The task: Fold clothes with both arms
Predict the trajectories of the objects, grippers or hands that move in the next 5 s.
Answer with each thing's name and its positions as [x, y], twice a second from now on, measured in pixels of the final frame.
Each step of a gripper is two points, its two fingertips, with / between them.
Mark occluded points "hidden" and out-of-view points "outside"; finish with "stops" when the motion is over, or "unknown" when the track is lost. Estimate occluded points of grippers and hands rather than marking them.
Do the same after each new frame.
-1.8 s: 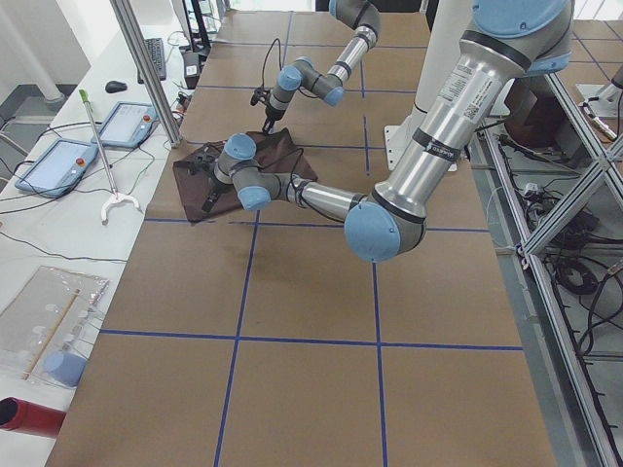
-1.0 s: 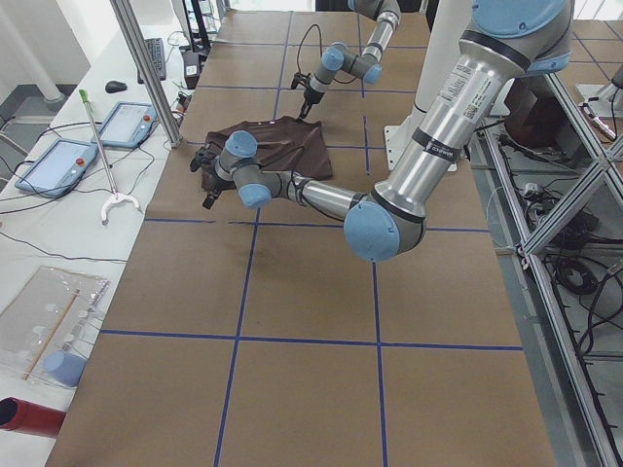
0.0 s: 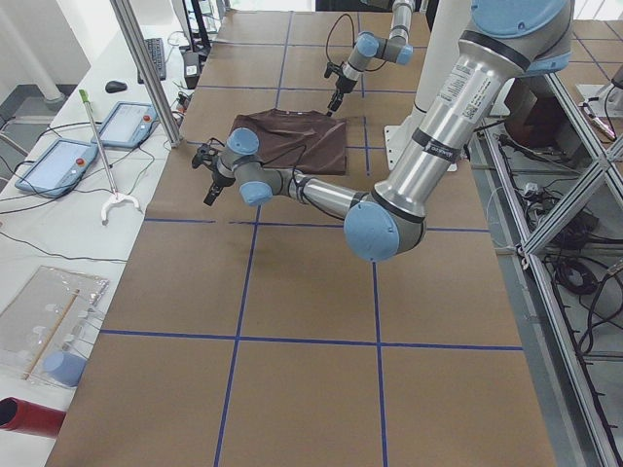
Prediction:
robot's left gripper: [208, 203]/[219, 184] [209, 204]/[221, 186] [210, 204]/[221, 186] [210, 205]/[221, 186] [210, 205]/[221, 186] [210, 205]/[222, 186] [211, 206]/[222, 187] [211, 206]/[222, 187] [213, 200]/[225, 182] [258, 177]/[264, 156] [318, 165]/[317, 149]
robot's right gripper: [327, 118]/[328, 112] [335, 120]/[336, 115] [340, 121]/[340, 118] [341, 121]/[342, 118] [344, 123]/[345, 120] [344, 121]/[344, 121] [343, 119]/[343, 119] [352, 120]/[352, 120] [354, 112]/[354, 108] [345, 99]/[347, 94] [340, 92]/[343, 89]

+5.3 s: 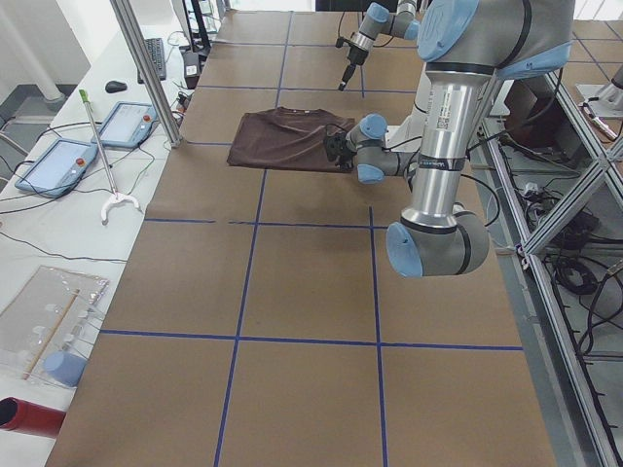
robot's left gripper: [336, 165]/[332, 151] [345, 170]/[341, 157] [351, 173]/[347, 160] [354, 171]/[350, 161] [353, 168]/[351, 160] [354, 168]/[350, 160] [353, 166]/[350, 160] [352, 161]/[351, 161] stops
robot's right gripper: [339, 92]/[342, 88] [338, 91]/[341, 88] [338, 91]/[341, 87] [338, 90]/[340, 87] [338, 90]/[340, 87] [338, 90]/[340, 87] [338, 90]/[340, 87] [337, 95]/[340, 91] [334, 109]/[341, 103] [337, 119]/[344, 112] [341, 122]/[347, 115]

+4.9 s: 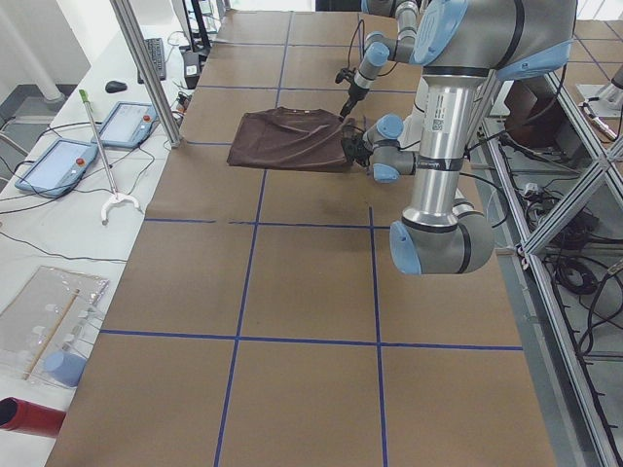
dark brown T-shirt: [293, 140] [293, 140] [293, 140] [293, 140] [294, 140] [308, 138] [321, 135] [323, 135] [317, 137] [311, 138] [310, 140]
robot's left gripper: [352, 157]/[352, 157] [352, 157]/[352, 157] [352, 156]/[352, 156] [352, 157]/[352, 157] [352, 156]/[352, 156] [357, 137]/[357, 137] [370, 115]/[370, 115] [355, 117]/[355, 117] [325, 122]/[325, 121] [299, 132]/[299, 132] [286, 145]/[286, 145]
robot's right gripper: [340, 122]/[346, 115] [342, 124]/[347, 117] [342, 125]/[347, 118] [343, 125]/[346, 121] [344, 122]/[344, 121] [347, 109]/[347, 109] [366, 85]/[366, 85] [352, 89]/[352, 89] [328, 95]/[328, 94] [306, 106]/[307, 105] [300, 111]/[300, 110]

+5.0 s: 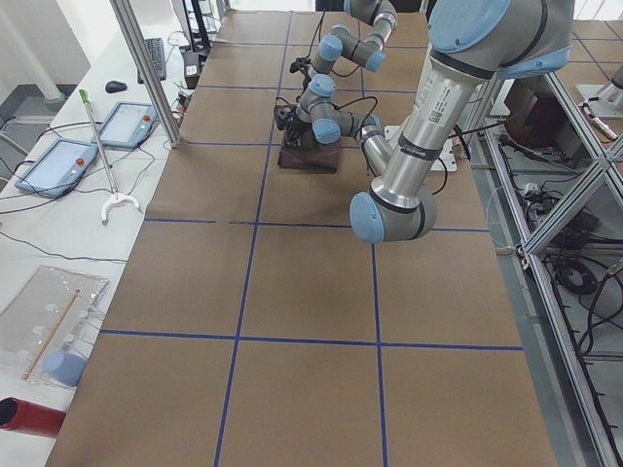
robot's left gripper: [286, 145]/[286, 145] [282, 153]/[282, 153] [282, 156]/[281, 148] [285, 161]/[286, 142] [285, 162]/[286, 142] [286, 161]/[286, 141] [286, 159]/[287, 139] [287, 156]/[285, 137] [283, 154]/[280, 143] [280, 154]/[276, 144] [279, 158]/[275, 148]
robot's right gripper: [300, 111]/[300, 110] [294, 117]/[295, 117] [289, 116]/[294, 111] [294, 120]/[303, 110] [305, 134]/[309, 121] [295, 134]/[300, 120] [268, 121]/[275, 107] [259, 112]/[265, 99] stops

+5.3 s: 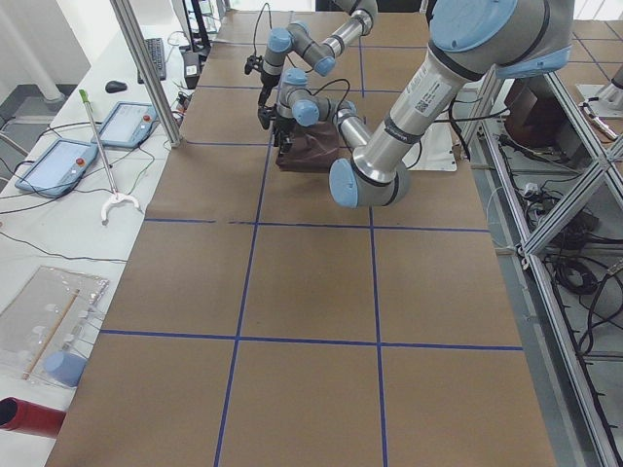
dark brown T-shirt: [309, 141] [309, 141] [309, 141] [307, 143] [304, 145] [302, 146] [302, 146] [301, 147] stops
robot's left gripper: [280, 157]/[276, 147] [282, 158]/[277, 148] [284, 159]/[281, 151] [284, 157]/[282, 154] [275, 164]/[274, 164] [270, 167]/[269, 164] [275, 160]/[276, 145] [287, 164]/[287, 149] [281, 171]/[280, 155] [269, 180]/[269, 165] [257, 185]/[258, 170]

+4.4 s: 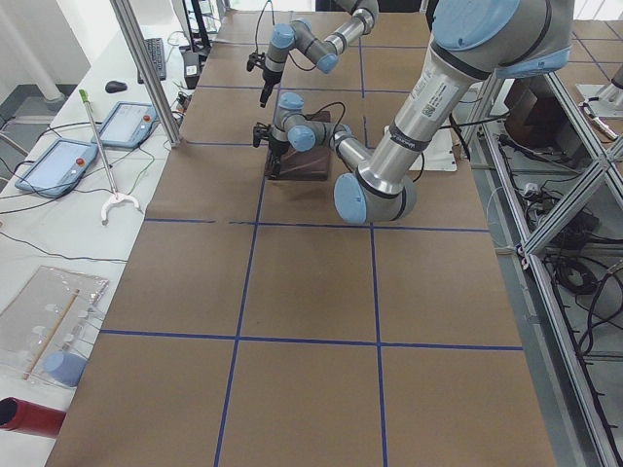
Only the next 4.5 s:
robot's left gripper: [271, 179]/[271, 164] [258, 185]/[259, 170] [251, 174]/[254, 159] [270, 167]/[276, 149] [268, 193]/[281, 175] [269, 267]/[284, 241] [301, 332]/[310, 299] [309, 335]/[318, 301] stops
robot's right gripper: [263, 108]/[269, 96] [263, 108]/[269, 96] [265, 105]/[270, 93] [278, 80]/[280, 70] [295, 32]/[293, 22] [316, 14]/[314, 5] [323, 13]/[322, 5] stops

